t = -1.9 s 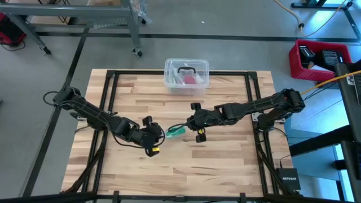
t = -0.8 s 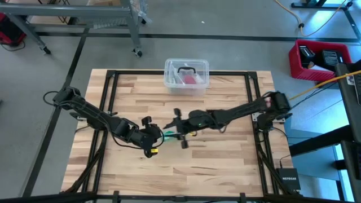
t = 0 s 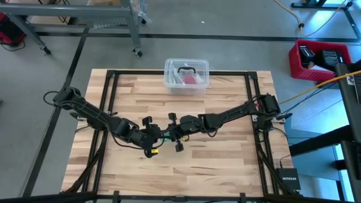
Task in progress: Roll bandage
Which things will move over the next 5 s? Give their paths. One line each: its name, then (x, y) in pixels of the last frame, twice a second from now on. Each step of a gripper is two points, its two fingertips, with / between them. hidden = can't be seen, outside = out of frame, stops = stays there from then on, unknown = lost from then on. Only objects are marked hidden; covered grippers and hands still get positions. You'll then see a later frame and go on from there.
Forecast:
green bandage in clear bag: (168, 139) (169, 139) (176, 136) (178, 135) (179, 134) (182, 133) (185, 131) (186, 131) (186, 131) (186, 131) (190, 130)
robot's left gripper: (163, 135)/(163, 135) (162, 135)/(162, 135) (162, 136)/(162, 136) (167, 133)/(167, 136) (169, 131)/(170, 134) (169, 130)/(169, 130) (165, 128)/(165, 128) (171, 129)/(172, 129) (178, 127)/(179, 132) (179, 129)/(179, 129) (178, 130)/(178, 130)
robot's right gripper: (161, 136)/(160, 133) (161, 135)/(161, 134) (171, 133)/(171, 131) (171, 133)/(170, 131) (170, 133)/(170, 132) (171, 133)/(170, 131) (179, 130)/(179, 129) (181, 129)/(181, 128) (181, 129)/(181, 128) (181, 129)/(181, 128) (191, 128)/(191, 126)

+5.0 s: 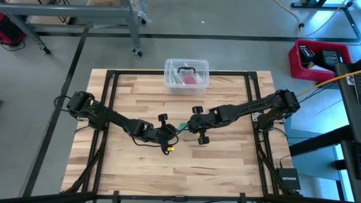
green bandage in clear bag: (190, 130) (198, 126) (196, 127) (193, 129) (193, 129) (191, 127) (191, 129) (190, 134) stops
robot's left gripper: (178, 130)/(178, 130) (177, 131)/(177, 131) (184, 126)/(185, 130) (187, 126)/(188, 131) (188, 128)/(188, 128) (182, 127)/(182, 127) (181, 125)/(182, 128) (170, 99)/(171, 103) (159, 78)/(161, 81) (155, 67)/(159, 71) (159, 70)/(163, 73)
robot's right gripper: (191, 128)/(191, 126) (202, 125)/(201, 124) (195, 127)/(194, 126) (193, 127)/(193, 126) (193, 127)/(193, 126) (201, 126)/(201, 125) (202, 124)/(201, 117) (192, 93)/(193, 83) (209, 77)/(213, 72) stops

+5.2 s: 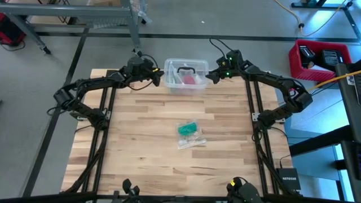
robot's right gripper: (206, 77)/(210, 73) (205, 77)/(209, 75) (203, 80)/(206, 77) (203, 80)/(206, 77) (202, 80)/(206, 77) (202, 79)/(206, 77) (202, 77)/(205, 74) (199, 78)/(201, 75) (198, 78)/(199, 77) (199, 77)/(199, 76) (199, 83)/(199, 83)

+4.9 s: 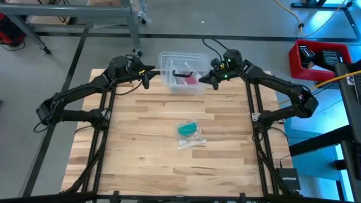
clear lid with black handle: (183, 69) (195, 87) (212, 102) (223, 108) (223, 112) stops
robot's left gripper: (156, 68)/(158, 73) (156, 70)/(159, 75) (159, 74)/(161, 79) (160, 76)/(162, 81) (161, 78)/(163, 84) (170, 99)/(170, 105) (177, 122)/(177, 128) (177, 123)/(177, 129) (179, 124)/(179, 130) stops
robot's right gripper: (199, 81)/(200, 80) (202, 96)/(202, 95) (229, 112)/(230, 111) (237, 113)/(238, 111) (236, 118)/(238, 113) (227, 131)/(229, 121) (209, 143)/(206, 134) (204, 138)/(201, 134) (202, 142)/(199, 137) (196, 145)/(193, 139) (195, 150)/(192, 144)

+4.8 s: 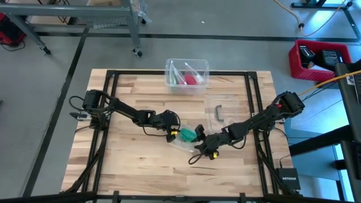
green bandage in clear bag: (187, 138) (185, 140) (185, 140) (185, 136) (187, 107) (189, 73) (186, 69) (186, 75) (187, 77) (183, 78) (181, 77)
robot's left gripper: (179, 125)/(180, 131) (179, 125)/(180, 131) (179, 125)/(180, 131) (176, 123)/(177, 129) (164, 91)/(167, 98) (157, 78)/(161, 84) (156, 79)/(160, 85) stops
robot's right gripper: (194, 146)/(192, 141) (197, 153)/(192, 145) (191, 150)/(187, 146) (188, 144)/(188, 144) (192, 107)/(192, 107) (197, 64)/(197, 64) (186, 60)/(187, 60) (189, 74)/(189, 73) (190, 79)/(191, 76) (184, 72)/(187, 63) (188, 81)/(189, 75)

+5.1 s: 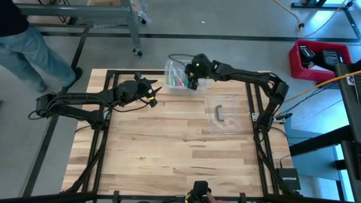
clear lid with black handle: (223, 114) (223, 114) (223, 114) (223, 114) (221, 115) (216, 119) (211, 123) (207, 123) (204, 122) (201, 120) (199, 122)
robot's left gripper: (158, 81)/(161, 87) (160, 85)/(162, 91) (167, 100)/(168, 107) (170, 114)/(171, 120) (171, 125)/(171, 131) (174, 134)/(173, 141) stops
robot's right gripper: (187, 78)/(188, 72) (203, 85)/(205, 78) (219, 110)/(223, 103) (213, 116)/(216, 109) (202, 131)/(204, 123) (201, 141)/(201, 132) (200, 150)/(202, 141) (198, 149)/(201, 143) (198, 146)/(200, 142) (199, 143)/(200, 143) (200, 145)/(200, 145)

